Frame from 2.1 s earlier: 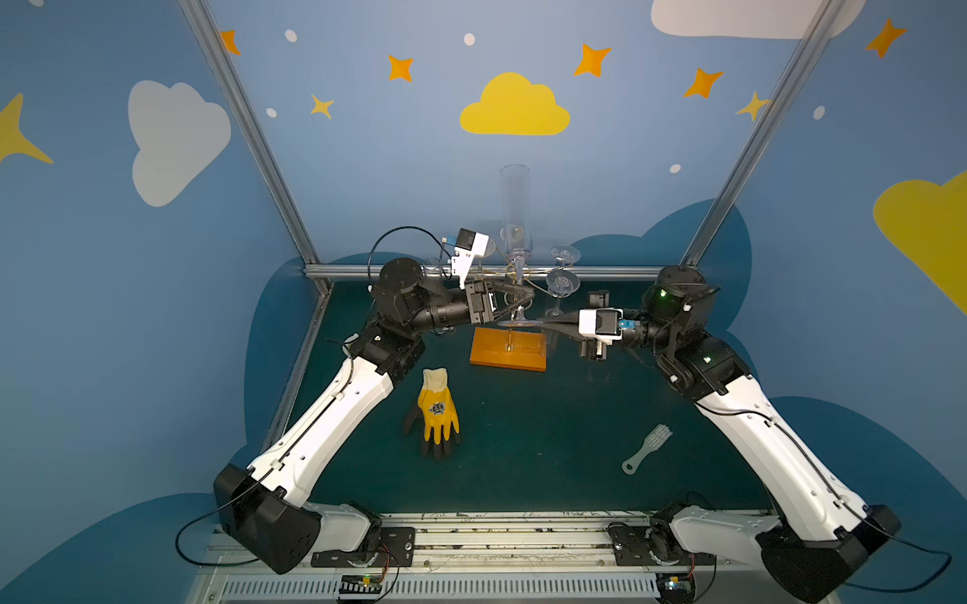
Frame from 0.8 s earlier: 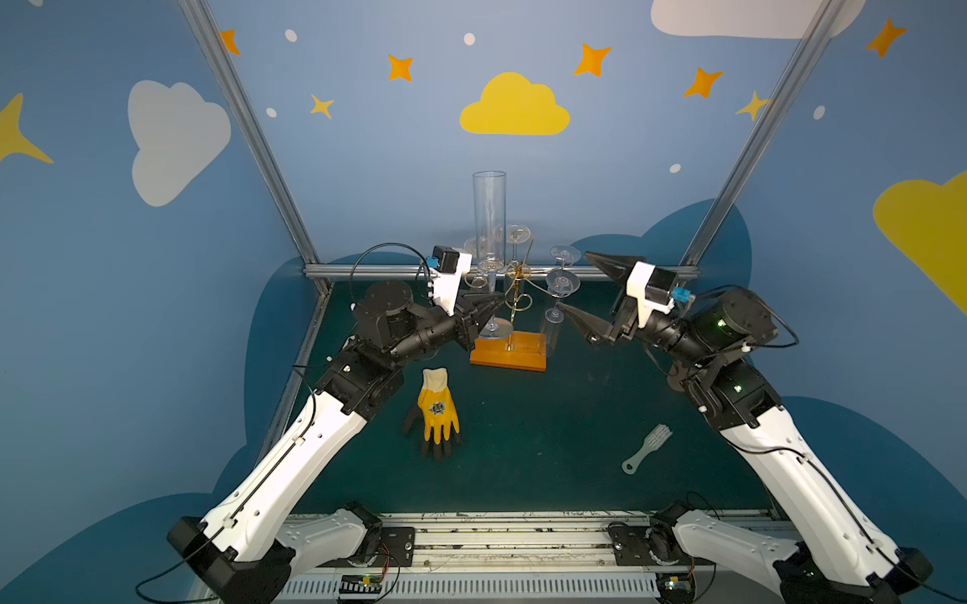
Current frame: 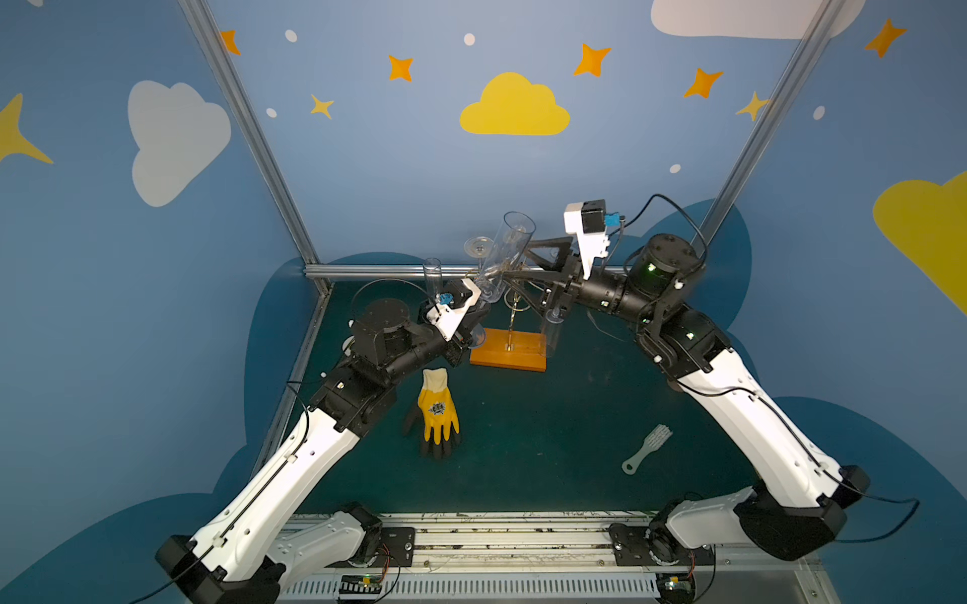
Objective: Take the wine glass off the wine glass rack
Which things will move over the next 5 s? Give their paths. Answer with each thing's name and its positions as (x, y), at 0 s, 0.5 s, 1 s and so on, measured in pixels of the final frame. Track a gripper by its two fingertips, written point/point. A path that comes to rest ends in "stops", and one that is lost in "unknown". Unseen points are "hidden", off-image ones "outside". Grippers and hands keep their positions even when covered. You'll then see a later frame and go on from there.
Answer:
clear champagne flute: (500, 270) (497, 270) (496, 272) (496, 273) (498, 290) (523, 327) (567, 365) (585, 341) (603, 317) (596, 306) (594, 304)
left gripper: (489, 307)/(482, 300) (488, 307)/(481, 302) (488, 308)/(479, 304) (493, 311)/(476, 302) (472, 349)/(424, 328) (442, 357)/(388, 348) (435, 352)/(382, 344) (442, 337)/(394, 331) (449, 322)/(405, 317) (449, 317)/(406, 311) (446, 313)/(403, 309)
right gripper: (524, 243)/(502, 272) (515, 245)/(488, 275) (497, 237)/(479, 260) (496, 239)/(478, 258) (498, 255)/(483, 275) (523, 295)/(508, 312) (568, 344)/(551, 355) (585, 320)/(571, 328) (603, 296)/(591, 302) (600, 288)/(587, 291) (600, 284)/(583, 289)

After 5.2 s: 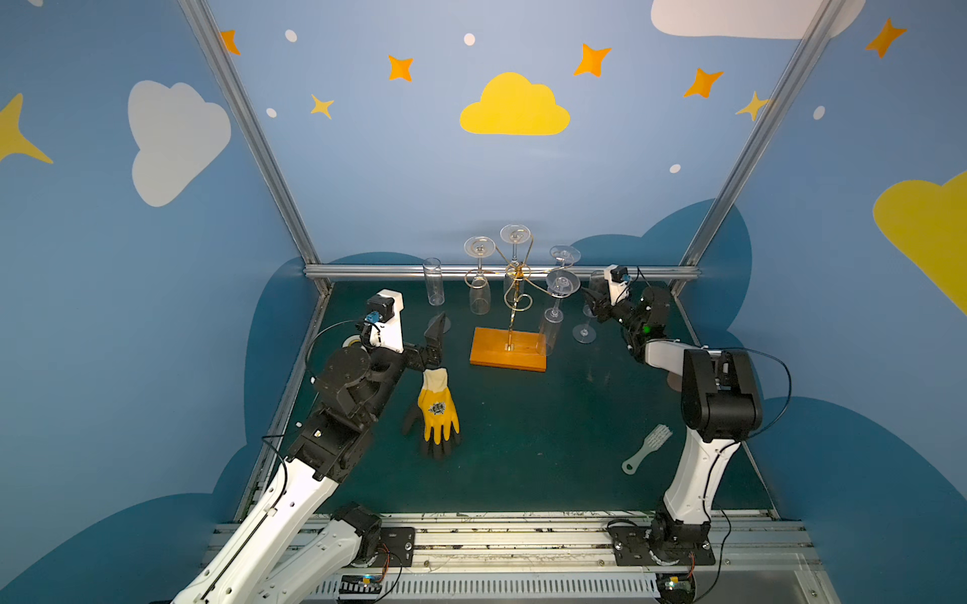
left gripper: (444, 311)/(400, 308) (441, 313)/(392, 312) (435, 320)/(383, 319) (436, 333)/(383, 329) (440, 342)/(388, 333) (438, 347)/(391, 334) (440, 348)/(394, 335) (438, 348)/(393, 336) (432, 350)/(385, 340) stops
right gripper: (600, 284)/(582, 290) (600, 282)/(576, 294) (605, 281)/(583, 291) (621, 285)/(603, 287) (622, 289)/(611, 291) (602, 282)/(596, 288) (584, 275)/(580, 281) (575, 269)/(573, 276) stops

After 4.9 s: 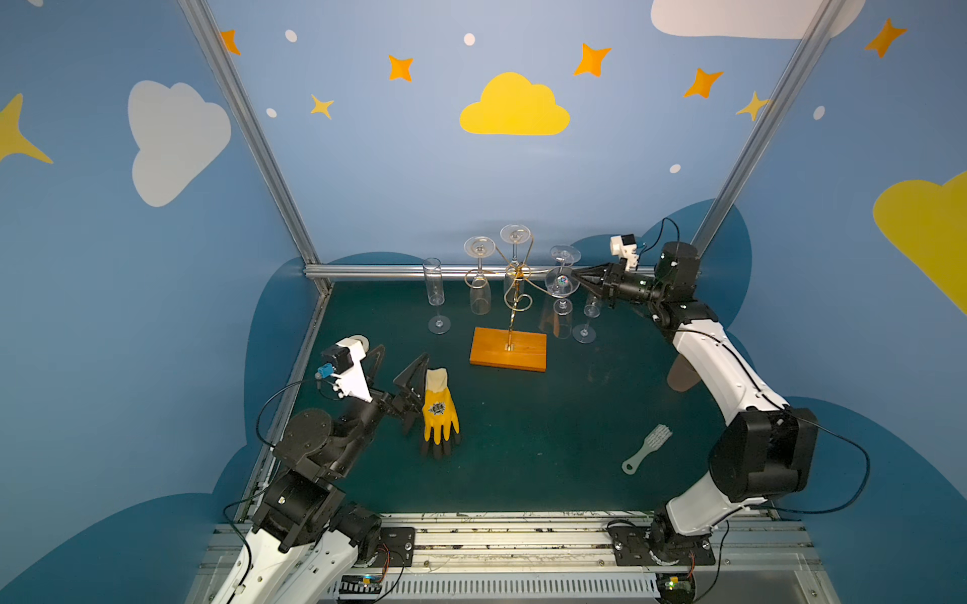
clear champagne flute: (562, 308) (561, 310) (559, 311) (554, 303) (552, 296) (589, 304) (629, 304) (615, 293) (598, 287) (567, 297) (539, 312)
left gripper: (426, 353)/(382, 343) (426, 352)/(382, 343) (423, 353)/(378, 346) (418, 356)/(372, 351) (414, 359)/(367, 355) (413, 361)/(367, 355) (432, 343)/(390, 332) (464, 331)/(440, 323) (494, 325)/(486, 318) (517, 340)/(513, 330) (532, 343)/(527, 335)
right gripper: (573, 270)/(573, 273) (573, 269)/(573, 272) (572, 268)/(572, 271) (569, 259)/(569, 262) (568, 251)/(568, 254) (612, 261)/(612, 264) (648, 266)/(648, 269) (621, 294)/(621, 297) (591, 323)/(591, 326) (558, 353)/(558, 356) (539, 382)/(539, 385)

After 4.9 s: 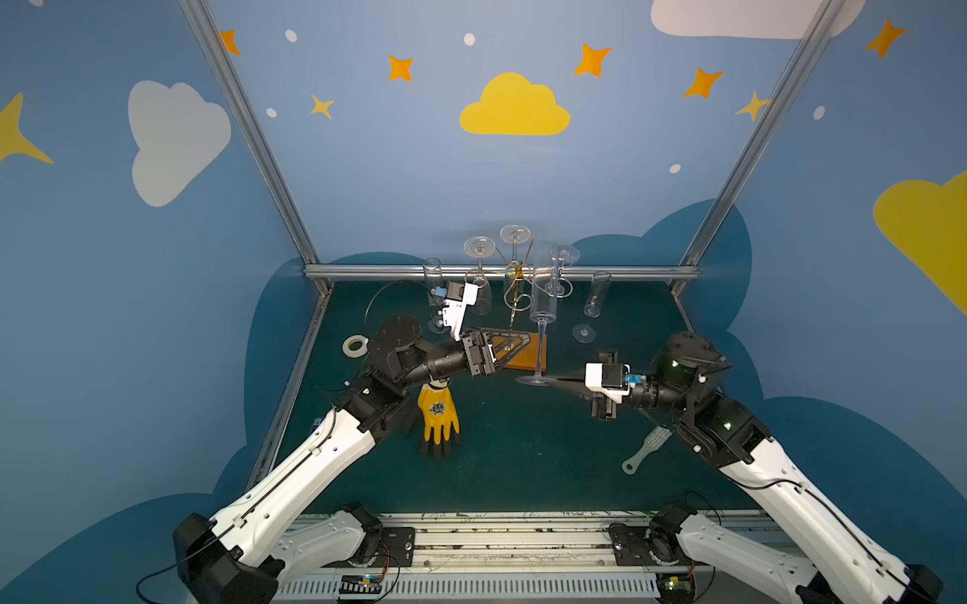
clear champagne flute: (542, 311) (531, 313) (532, 310) (527, 310) (513, 306) (519, 315) (528, 327) (537, 334) (545, 339) (547, 340) (552, 341)
left gripper: (530, 341)/(526, 334) (537, 350)/(532, 343) (542, 358)/(538, 352) (539, 358)/(534, 353) (527, 354)/(521, 350) (520, 358)/(513, 353) (515, 364)/(507, 358) (516, 369)/(509, 362) (519, 373)/(513, 366) (522, 376)/(512, 365) (526, 383)/(497, 358)
right gripper: (541, 377)/(541, 381) (534, 394)/(534, 397) (534, 393)/(534, 396) (540, 381)/(534, 397) (556, 349)/(536, 396) (566, 331)/(540, 376) (575, 317)/(545, 351) (570, 313)/(541, 338) (561, 313)/(537, 329) stops

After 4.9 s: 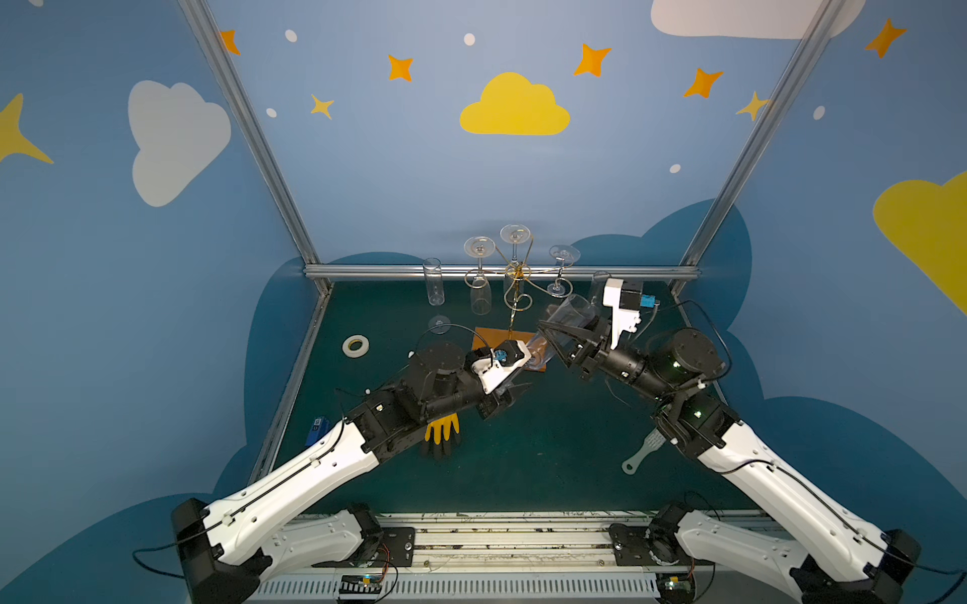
clear champagne flute: (547, 340) (574, 347) (602, 346) (623, 329) (629, 310) stops
left gripper: (532, 384)/(506, 359) (505, 379)/(462, 353) (493, 366)/(448, 351) (493, 352)/(452, 341) (493, 338)/(455, 329) (488, 331)/(451, 323) (486, 331)/(447, 323) (483, 331)/(444, 323) (465, 338)/(419, 334) (447, 353)/(403, 343) (449, 352)/(402, 341)
right gripper: (559, 314)/(539, 323) (582, 323)/(559, 334) (609, 323)/(590, 328) (629, 306)/(612, 309) (636, 291)/(620, 294) (638, 287)/(622, 291) (638, 286)/(621, 291) (639, 285)/(619, 290) (654, 264)/(635, 263) (629, 281)/(606, 282) (613, 319)/(594, 319)

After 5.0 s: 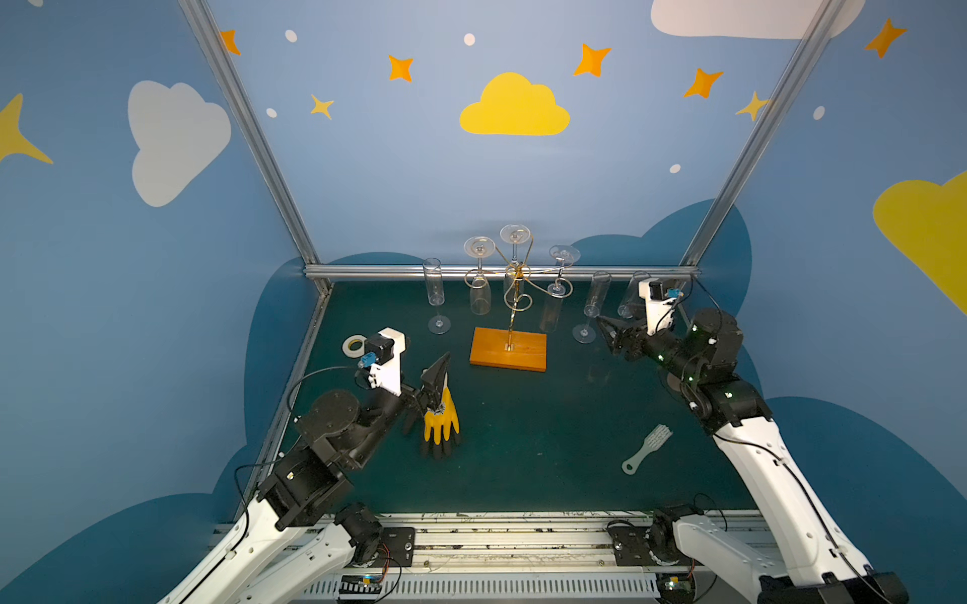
left gripper: (449, 352)/(402, 341) (425, 285)/(416, 281) (450, 248)/(443, 243) (473, 240)/(467, 236) (478, 243)/(473, 237) (476, 244)/(473, 239) (475, 244)/(473, 240) (474, 245)/(473, 242) (474, 243)/(473, 240) (474, 237)/(473, 234) (485, 234)/(483, 231)
right gripper: (613, 319)/(594, 319) (604, 325)/(589, 325) (606, 331)/(592, 334) (604, 343)/(591, 347) (607, 344)/(594, 347) (610, 345)/(597, 348) (612, 346)/(600, 349) stops

